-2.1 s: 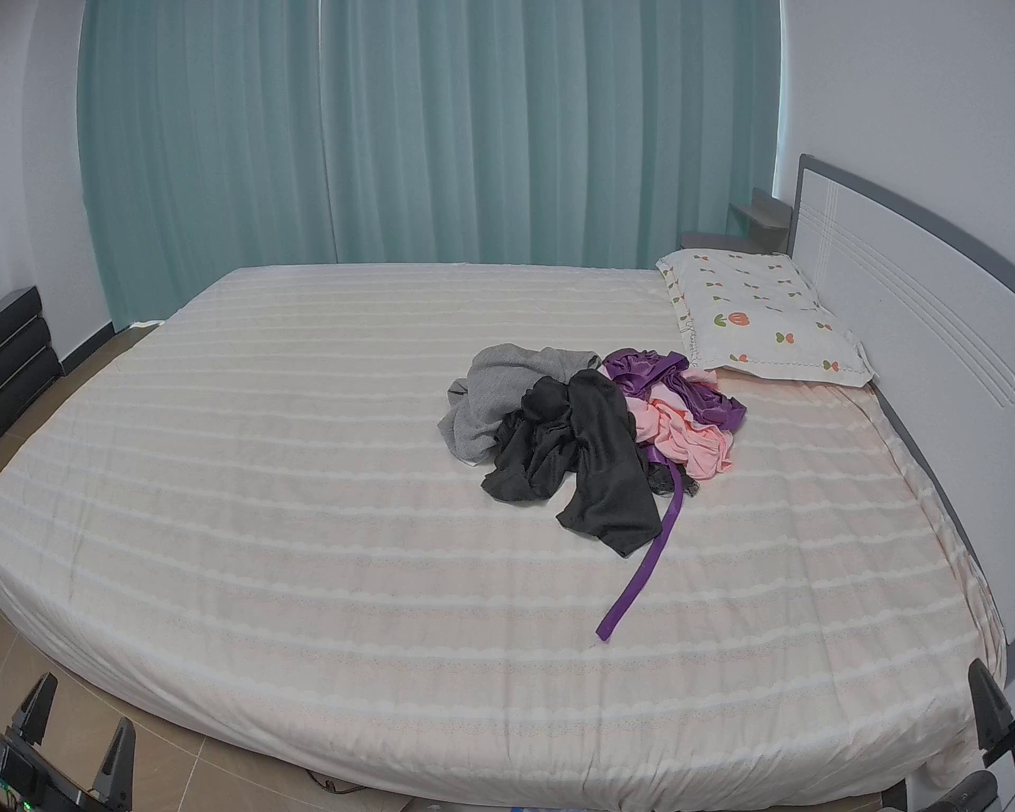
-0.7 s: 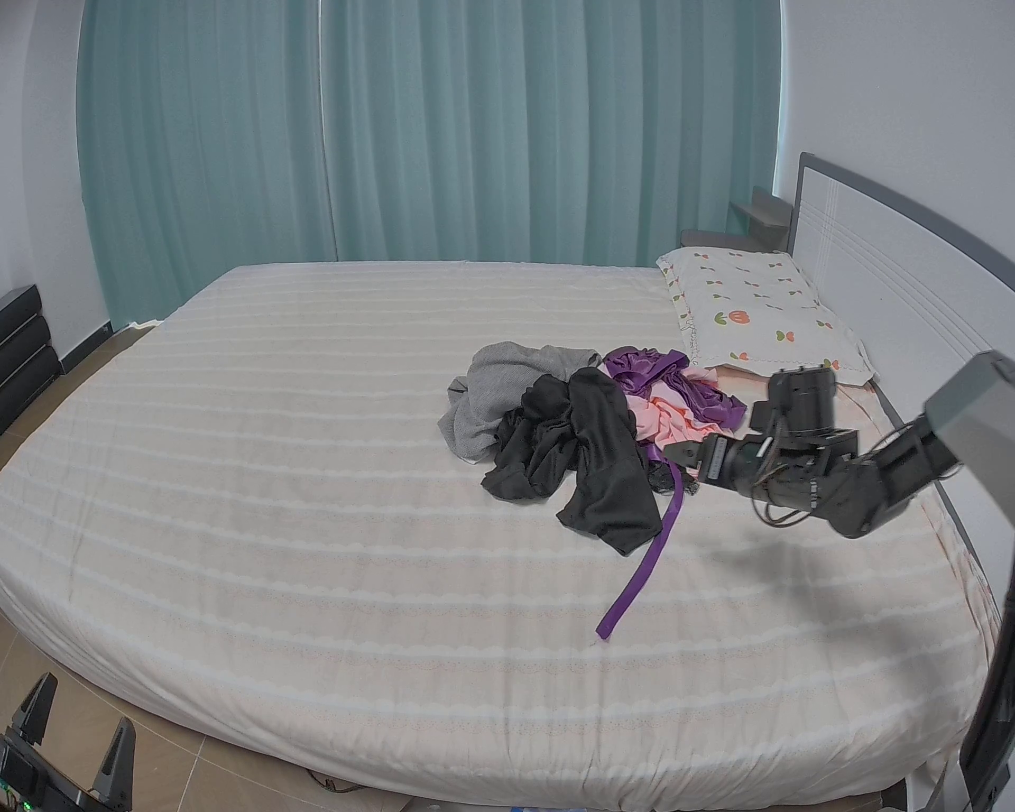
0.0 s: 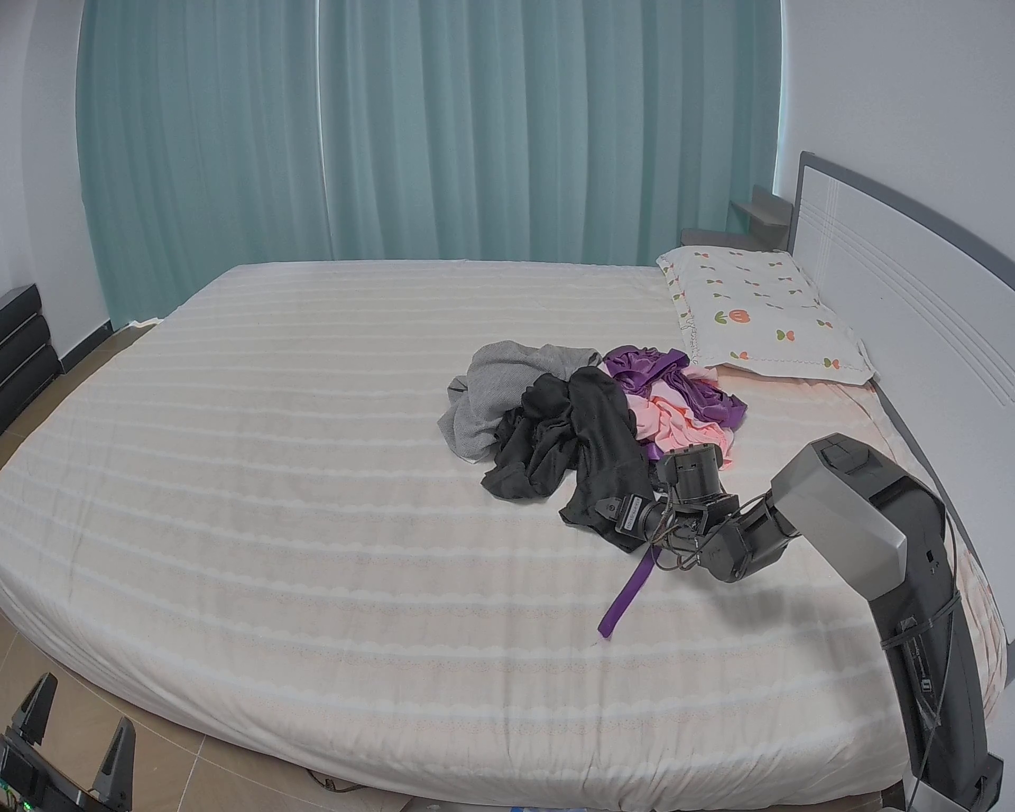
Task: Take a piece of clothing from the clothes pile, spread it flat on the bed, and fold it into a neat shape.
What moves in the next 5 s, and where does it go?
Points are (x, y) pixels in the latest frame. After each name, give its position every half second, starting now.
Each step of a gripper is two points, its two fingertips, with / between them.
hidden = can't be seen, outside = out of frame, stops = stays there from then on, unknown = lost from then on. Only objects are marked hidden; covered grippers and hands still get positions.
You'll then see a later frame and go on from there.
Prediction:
black T-shirt: (577, 454) (577, 452) (577, 450) (579, 449) (603, 451) (628, 454) (642, 454) (640, 452) (639, 449) (642, 450) (639, 479)
robot's left gripper: (55, 677)/(128, 721) (55, 677)/(128, 721) (55, 677)/(128, 721) (55, 677)/(128, 721) (54, 675)/(127, 720) (38, 626)/(100, 685) (160, 612)/(231, 659) (312, 589)/(393, 618) (460, 573)/(536, 595) (486, 543)/(540, 549) (470, 543)/(474, 543)
robot's right gripper: (603, 507)/(657, 526) (623, 525)/(634, 529) (629, 525)/(633, 526) (651, 494)/(654, 496) (700, 383)/(703, 387) (741, 310)/(743, 314) (740, 296)/(742, 301) (734, 294)/(736, 298) (732, 277)/(734, 282) (739, 275)/(741, 279) (742, 320)/(745, 323)

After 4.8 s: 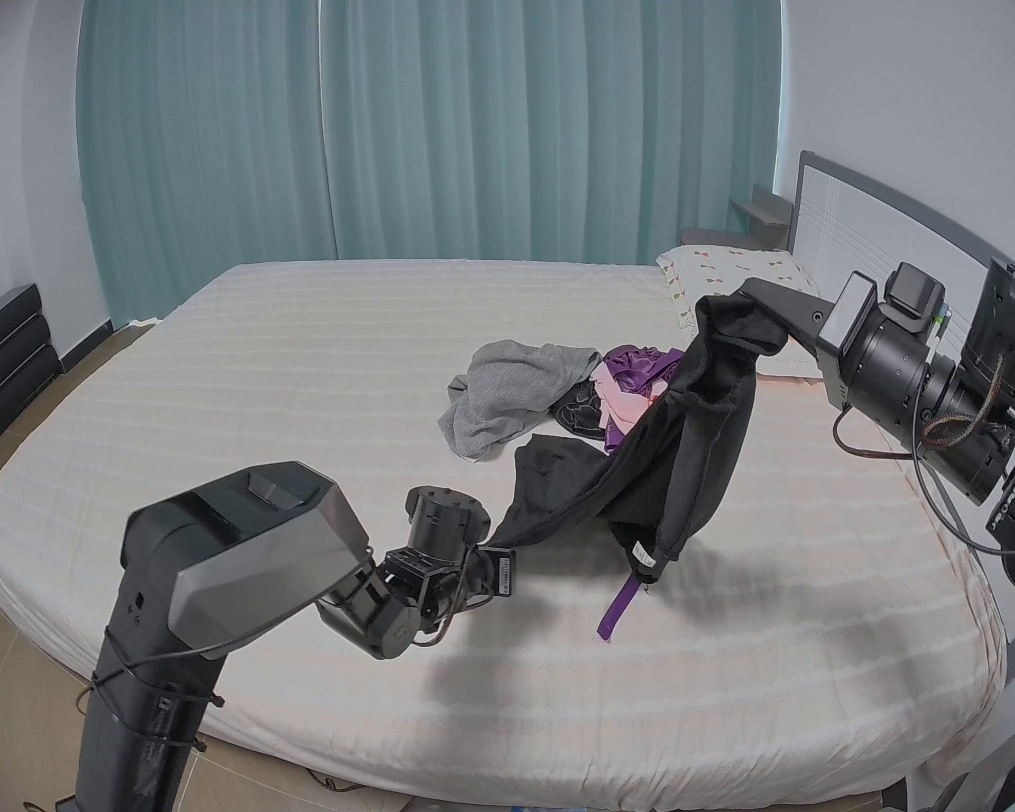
black T-shirt: (647, 457) (629, 501) (620, 500) (595, 534) (590, 517) (582, 510) (594, 511) (607, 509) (627, 503) (640, 502) (646, 507)
robot's left gripper: (490, 552)/(494, 552) (441, 463)/(446, 462) (405, 418)/(410, 415) (416, 489)/(420, 487) (414, 516)/(418, 513) (410, 501)/(415, 498) (395, 488)/(399, 485) (383, 469)/(387, 466) stops
robot's right gripper: (748, 290)/(750, 294) (732, 330)/(735, 333) (736, 354)/(738, 357) (704, 413)/(707, 416) (700, 435)/(703, 438) (699, 432)/(702, 434) (697, 408)/(701, 411) (700, 382)/(703, 385) (709, 370)/(712, 372) (721, 370)/(724, 373) (725, 374)/(728, 376)

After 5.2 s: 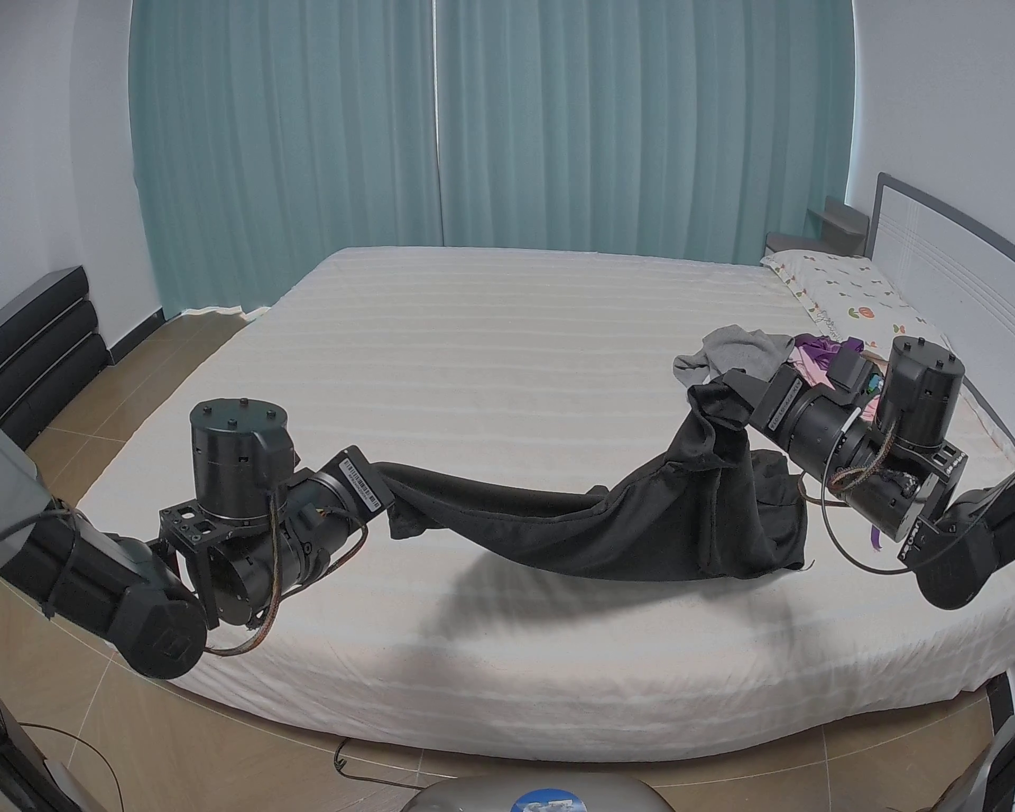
black T-shirt: (647, 509) (640, 515) (626, 500) (583, 455) (573, 486) (572, 536) (571, 573) (571, 592) stops
robot's left gripper: (376, 478)/(380, 475) (367, 505)/(371, 503) (333, 480)/(337, 477) (309, 335)/(313, 331) (358, 319)/(362, 316) (391, 368)/(394, 366) (409, 437)/(412, 435) (376, 499)/(428, 461) (342, 493)/(385, 444) (336, 520)/(376, 466) (341, 535)/(379, 480)
robot's right gripper: (731, 379)/(734, 382) (765, 401)/(768, 404) (846, 353)/(848, 356) (881, 235)/(882, 240) (786, 259)/(789, 262) (736, 321)/(739, 323) (711, 399)/(714, 401) (681, 436)/(726, 464) (684, 469)/(730, 496) (667, 484)/(712, 515) (654, 486)/(699, 519)

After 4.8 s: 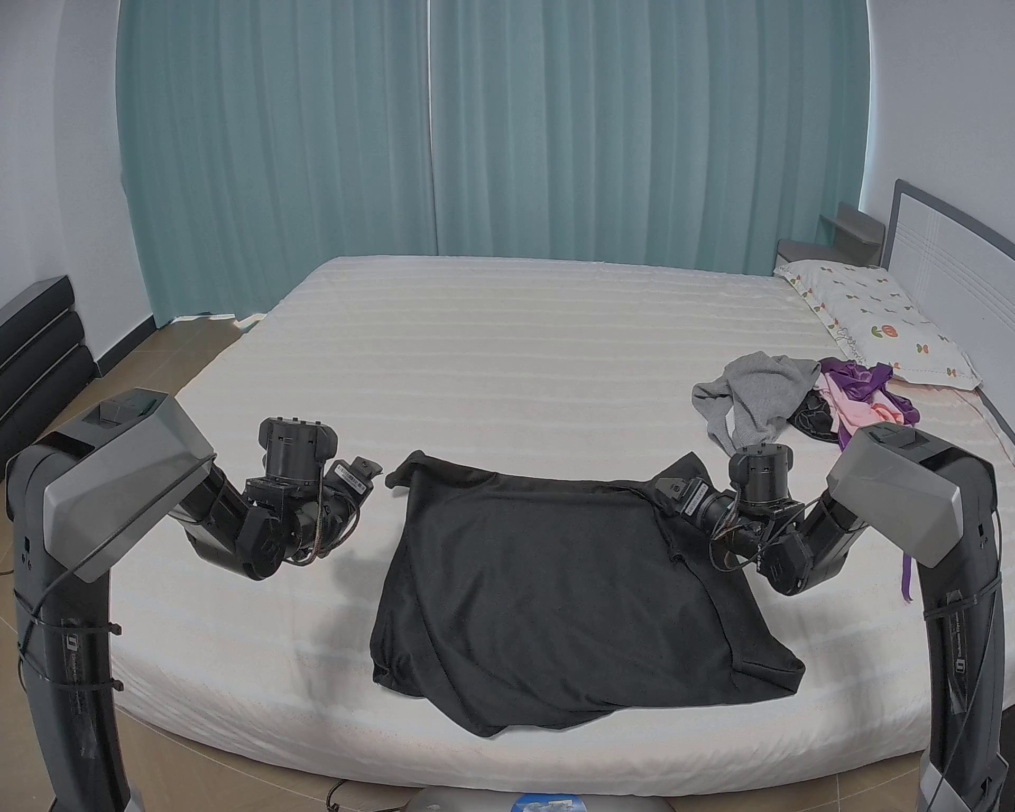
robot's left gripper: (338, 527)/(377, 472) (342, 542)/(382, 486) (341, 545)/(382, 490) (339, 547)/(378, 491) (340, 556)/(379, 499) (341, 557)/(380, 501) (339, 557)/(379, 501) (339, 557)/(378, 501) (340, 558)/(379, 502) (338, 563)/(378, 507) (334, 588)/(377, 530)
robot's right gripper: (661, 486)/(706, 519) (650, 485)/(694, 519) (652, 404)/(689, 444) (680, 408)/(717, 446) (663, 491)/(710, 520) (641, 543)/(702, 547) (672, 547)/(684, 546) (712, 524)/(715, 524) (782, 498)/(785, 498) (761, 494)/(807, 515) (779, 550)/(825, 576)

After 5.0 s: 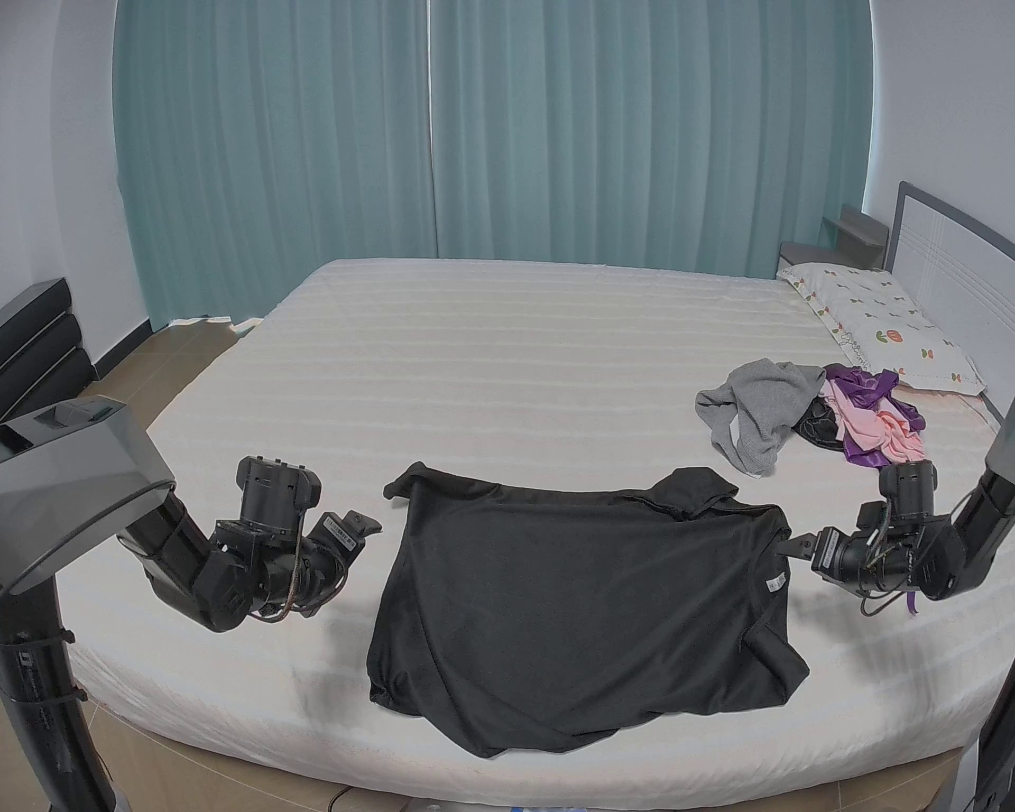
black T-shirt: (582, 604) (582, 598) (577, 565) (577, 561) (579, 561) (584, 560) (588, 563) (588, 563) (584, 566) (583, 563) (581, 557)
robot's left gripper: (334, 588)/(377, 530) (333, 625)/(379, 567) (338, 636)/(386, 579) (343, 633)/(391, 577) (345, 639)/(394, 584) (354, 653)/(407, 602) (366, 644)/(423, 599) (389, 636)/(395, 632) (353, 624)/(357, 621) (322, 606)/(326, 603) (318, 595)/(322, 593)
robot's right gripper: (779, 550)/(825, 576) (773, 581)/(815, 608) (760, 583)/(802, 609) (753, 594)/(790, 616) (787, 610)/(790, 611) (817, 618)/(819, 619) (797, 615)/(842, 629) (794, 616)/(839, 632) (787, 616)/(830, 634) (777, 613)/(814, 633) (797, 588)/(799, 590)

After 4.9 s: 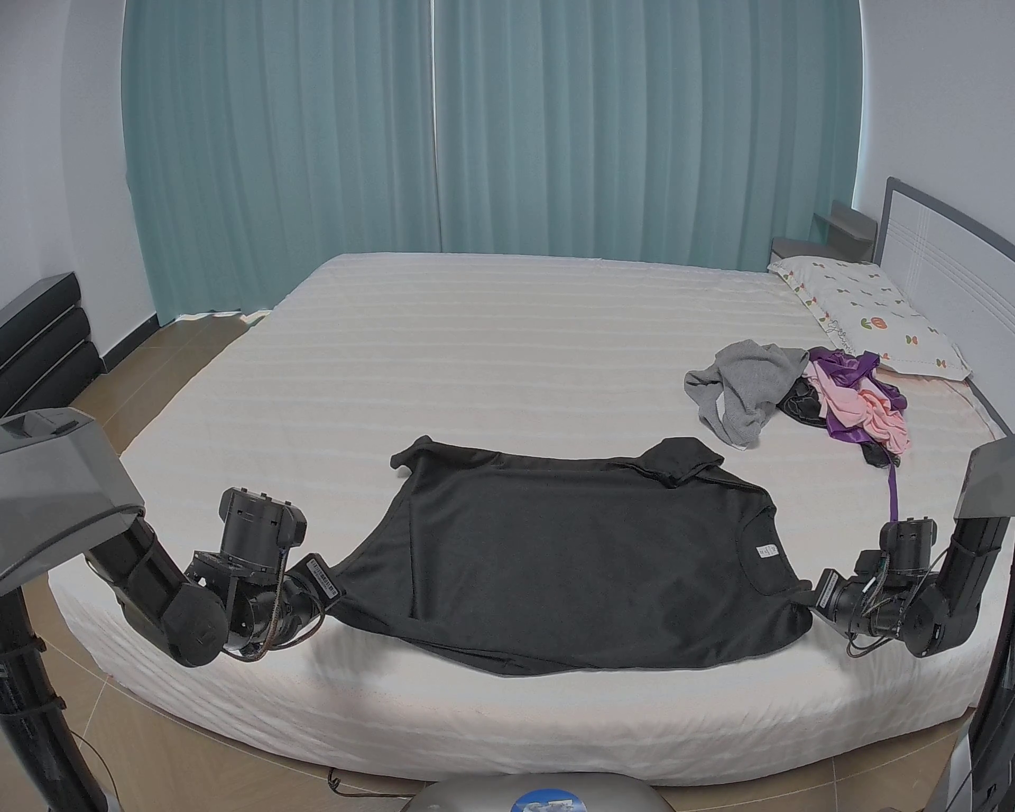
black T-shirt: (582, 560) (576, 545) (570, 532) (568, 531) (568, 531) (568, 531) (568, 531) (576, 539) (580, 557) (580, 569) (579, 580)
robot's left gripper: (320, 597)/(324, 595) (316, 582)/(320, 579) (313, 586)/(316, 583) (314, 595)/(317, 593) (314, 597)/(317, 595) (315, 599)/(318, 596) (314, 599)/(317, 596) (313, 598)/(316, 595) (303, 614)/(306, 612) (302, 652)/(306, 650) (300, 675)/(304, 673)
robot's right gripper: (795, 599)/(797, 601) (798, 541)/(800, 543) (772, 486)/(774, 488) (728, 485)/(766, 515) (736, 528)/(776, 559) (718, 565)/(760, 592) (736, 579)/(739, 581) (781, 589)/(783, 591) (812, 615)/(814, 617) (826, 654)/(828, 654) (833, 640)/(835, 640)

